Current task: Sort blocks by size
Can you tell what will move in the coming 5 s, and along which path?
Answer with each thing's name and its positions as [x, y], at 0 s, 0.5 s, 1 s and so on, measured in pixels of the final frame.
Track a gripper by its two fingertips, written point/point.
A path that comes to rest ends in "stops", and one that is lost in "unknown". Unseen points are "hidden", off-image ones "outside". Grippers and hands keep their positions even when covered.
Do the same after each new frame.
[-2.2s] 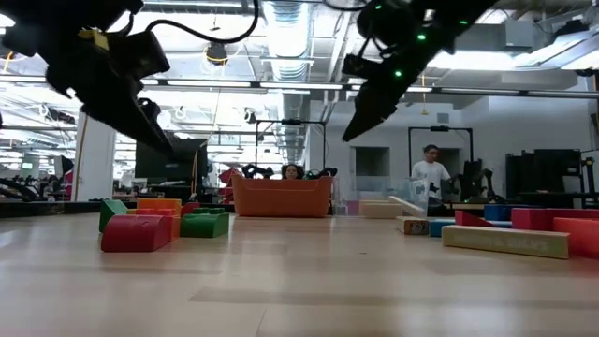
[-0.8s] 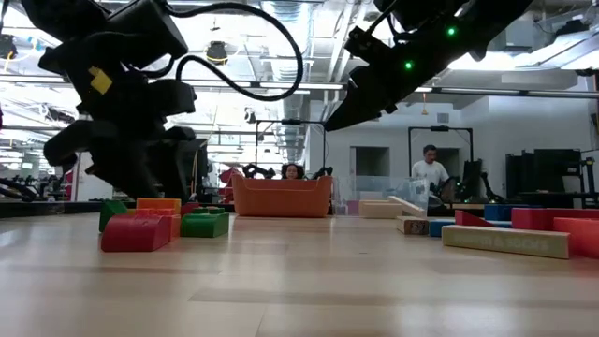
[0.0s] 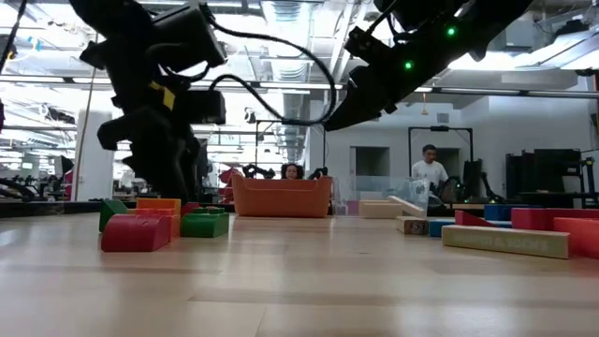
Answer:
robot's left gripper: [193, 208]/[182, 211] [165, 207]/[150, 215] [145, 193]/[145, 196] [142, 212]/[141, 217] [151, 212]/[148, 214] [194, 185]/[192, 186] [263, 145]/[266, 145] [266, 190]/[270, 191] [268, 148]/[269, 146] [224, 165]/[199, 168] [152, 175]/[128, 171]
robot's right gripper: [326, 128]/[334, 126] [327, 129]/[334, 127] [326, 128]/[334, 126] [325, 126]/[333, 125] [325, 126]/[333, 124] [332, 125]/[339, 124] [335, 132]/[342, 130] [342, 144]/[348, 141] [342, 144]/[348, 141] [343, 146]/[349, 142] [348, 154]/[355, 151]

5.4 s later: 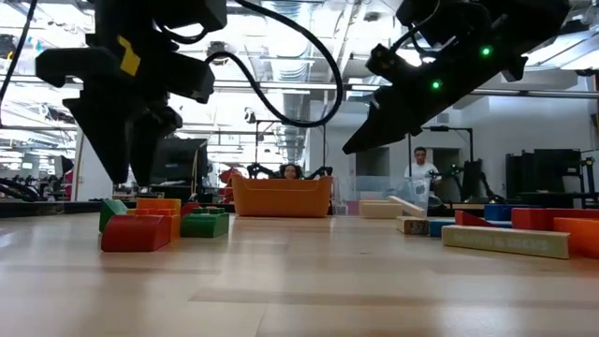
green wedge block: [113, 216] [113, 216] [114, 216] [115, 216] [155, 189] [229, 158] hidden hidden hidden hidden hidden
robot's left gripper: [142, 184]/[119, 181] [137, 199]/[107, 198] [142, 211]/[113, 216] [131, 229]/[102, 236] [146, 209]/[135, 213] [244, 158]/[245, 161] [259, 187]/[262, 189] [262, 166]/[263, 167] [225, 177]/[213, 175] [222, 208]/[217, 208] [197, 216]/[187, 218]

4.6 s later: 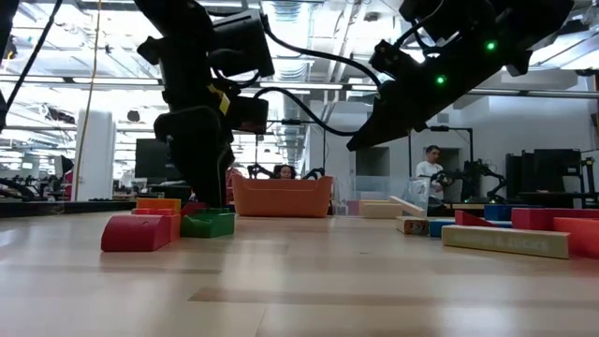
robot's left gripper: [221, 213]/[215, 214] [190, 218]/[179, 221] [198, 225]/[180, 228] [204, 225]/[196, 227] [249, 173]/[250, 175] [271, 182]/[274, 182] [269, 172]/[275, 173] [267, 136]/[268, 132] [244, 140]/[242, 137] [236, 149]/[232, 147] [232, 151]/[228, 150]
robot's right gripper: [349, 147]/[357, 145] [350, 148]/[357, 146] [350, 148]/[357, 146] [350, 148]/[357, 146] [350, 148]/[357, 145] [351, 150]/[358, 148] [356, 157]/[363, 153] [446, 205]/[442, 196] [511, 206]/[486, 200] [531, 221]/[505, 214] [550, 204]/[531, 196]

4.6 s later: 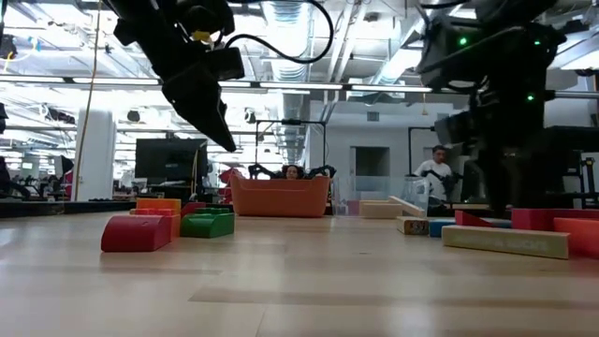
blue block: [507, 213] hidden hidden hidden hidden hidden [375, 159] [366, 193] [360, 208] stops
robot's left gripper: [233, 150]/[230, 149] [234, 150]/[230, 149] [227, 154]/[221, 154] [229, 153]/[224, 153] [226, 154]/[220, 155] [220, 139]/[214, 141] [209, 143]/[203, 146] [201, 128]/[197, 127] [203, 126]/[200, 124] [202, 122]/[197, 118] [201, 123]/[195, 119]
robot's right gripper: [525, 220]/[500, 213] [560, 204]/[543, 196] [596, 218]/[579, 210] [584, 222]/[572, 214] [590, 225]/[582, 219] [466, 192]/[465, 192] [357, 142]/[363, 142] [355, 179]/[361, 177] [354, 139]/[358, 138] [433, 171]/[427, 171] [537, 189]/[519, 189]

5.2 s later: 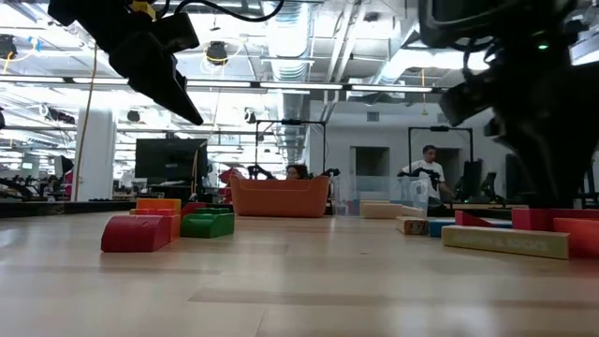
red rectangular block: hidden hidden [519, 211] [402, 161] [360, 171] [349, 208] stops
yellow brick: [158, 216] [158, 216] [158, 216] [158, 216] [158, 216] [158, 216] [158, 216] hidden hidden [129, 220] [129, 220]
plain wooden block: [412, 226] [412, 226] [403, 226] [387, 224] stops
robot's left gripper: [201, 122]/[195, 119] [202, 122]/[197, 119] [202, 122]/[196, 119] [198, 137]/[190, 138] [194, 143]/[186, 146] [181, 164]/[168, 158] [169, 171]/[137, 161] [181, 204]/[148, 207] [172, 208]/[162, 211] [174, 178]/[167, 178] [153, 154]/[140, 153]
robot's right gripper: [571, 198]/[546, 196] outside/[573, 233] [519, 222]/[509, 221] [375, 152]/[378, 153] [352, 175]/[358, 174] [337, 123]/[343, 123] [341, 129]/[350, 126] [344, 128]/[353, 124] stops

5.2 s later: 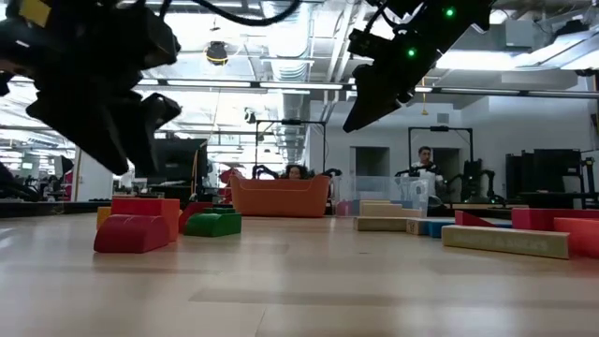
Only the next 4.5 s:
red-orange studded brick: [145, 220] [151, 220] [167, 165] [280, 210] [392, 255] [505, 300] stops
green curved brick: [213, 223] [213, 223] [213, 223] [255, 220] [296, 217] [338, 213] stops
robot's left gripper: [151, 172]/[123, 169] [164, 197]/[120, 200] [132, 219]/[82, 226] [144, 213]/[97, 219] [157, 209]/[116, 217] [156, 209]/[137, 213] [155, 210]/[136, 214] [159, 186]/[127, 184] [161, 208]/[121, 208] [157, 227]/[124, 232]
robot's right gripper: [345, 129]/[355, 126] [346, 129]/[355, 126] [346, 130]/[356, 127] [347, 131]/[357, 128] [360, 154]/[367, 150] stops

